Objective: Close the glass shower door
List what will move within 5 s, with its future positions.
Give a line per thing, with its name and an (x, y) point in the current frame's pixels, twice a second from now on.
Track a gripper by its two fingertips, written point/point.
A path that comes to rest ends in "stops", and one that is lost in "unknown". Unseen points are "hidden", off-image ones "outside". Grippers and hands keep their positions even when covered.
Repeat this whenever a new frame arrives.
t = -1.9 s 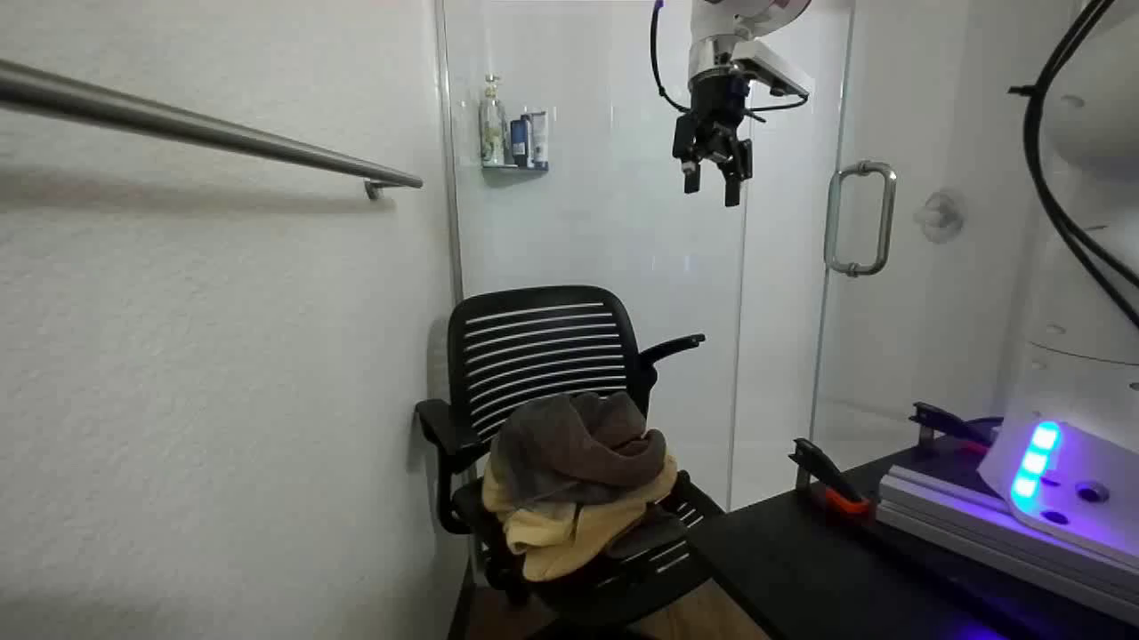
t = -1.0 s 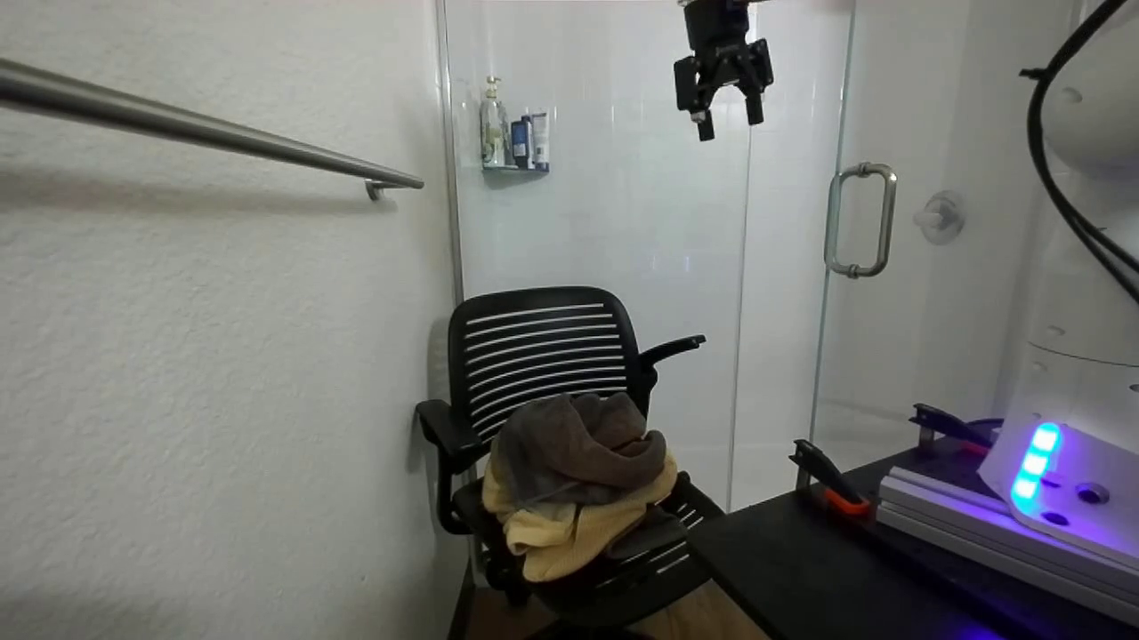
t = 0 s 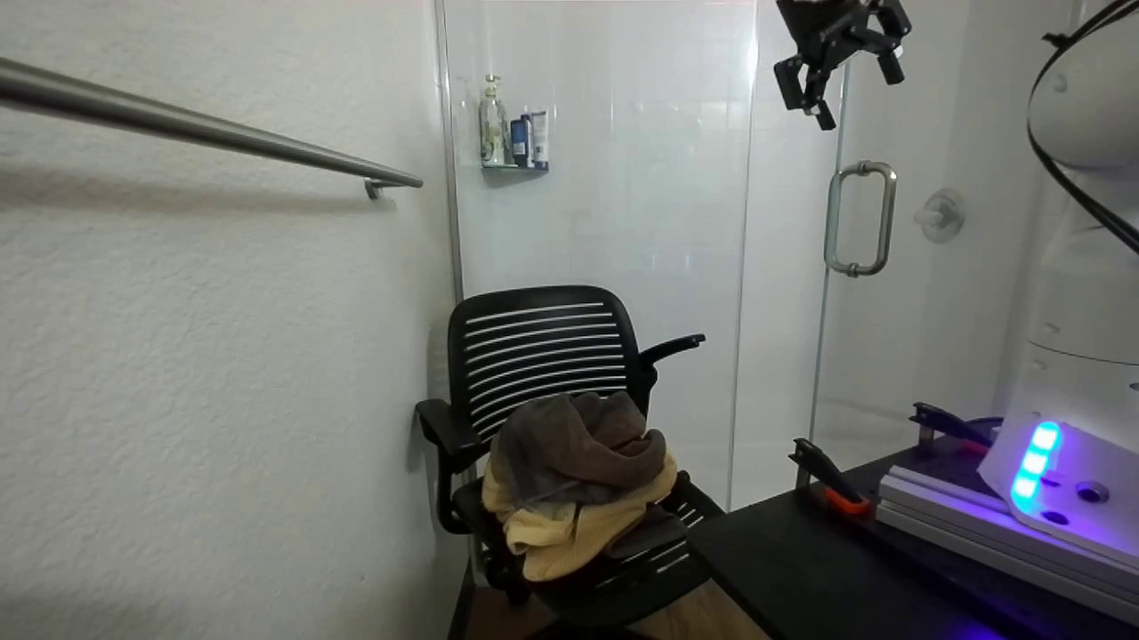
gripper: (887, 84)/(828, 126) (1025, 27)/(938, 70) (1055, 16)/(960, 57) outside outside outside (1050, 9)/(971, 7) (939, 14)/(882, 6) (902, 8)/(849, 1) (907, 22)/(857, 21) (875, 19)/(833, 27)

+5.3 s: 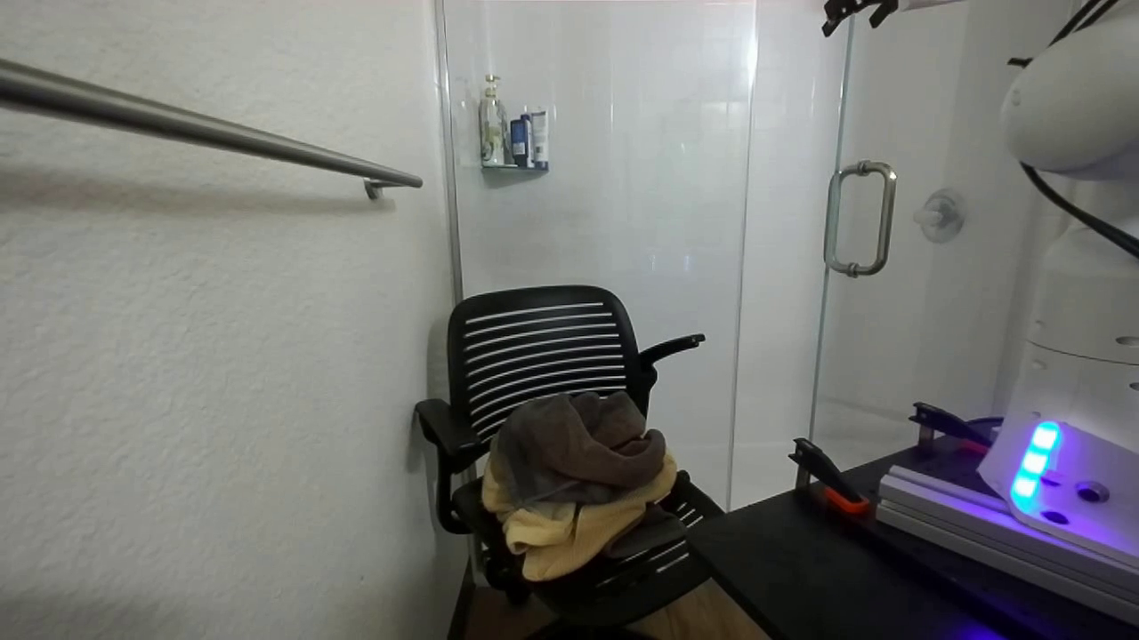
glass shower door: (940, 258) (937, 258) (934, 257) (931, 256) (936, 257) (952, 260) (968, 263) stops
gripper: (870, 21)/(827, 31) (875, 66)/(831, 71) (834, 75)/(792, 71) (821, 58)/(779, 51) (826, 48)/(783, 45) (878, 24)/(827, 28) (895, 16)/(842, 22) outside outside outside outside

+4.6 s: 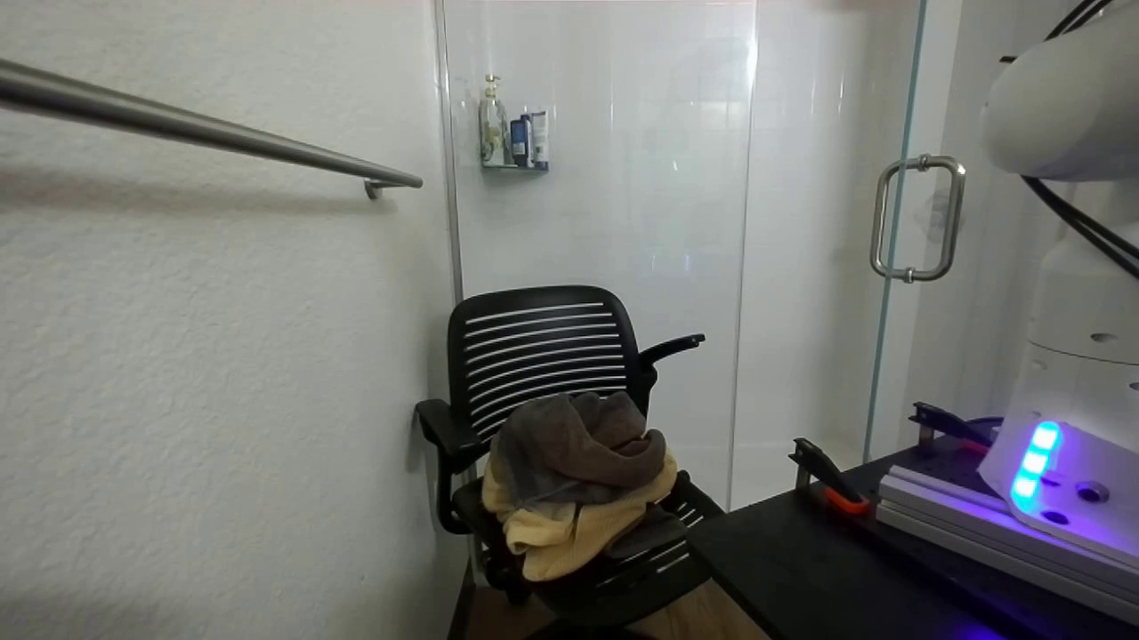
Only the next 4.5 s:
glass shower door: (970, 263) (970, 263) (960, 261) (949, 260) (938, 258) (934, 258) (930, 255) (919, 254) (904, 251) (895, 249)
gripper: outside outside outside outside outside outside outside (820, 24)/(779, 13) (802, 30)/(762, 21) (793, 32)/(754, 26)

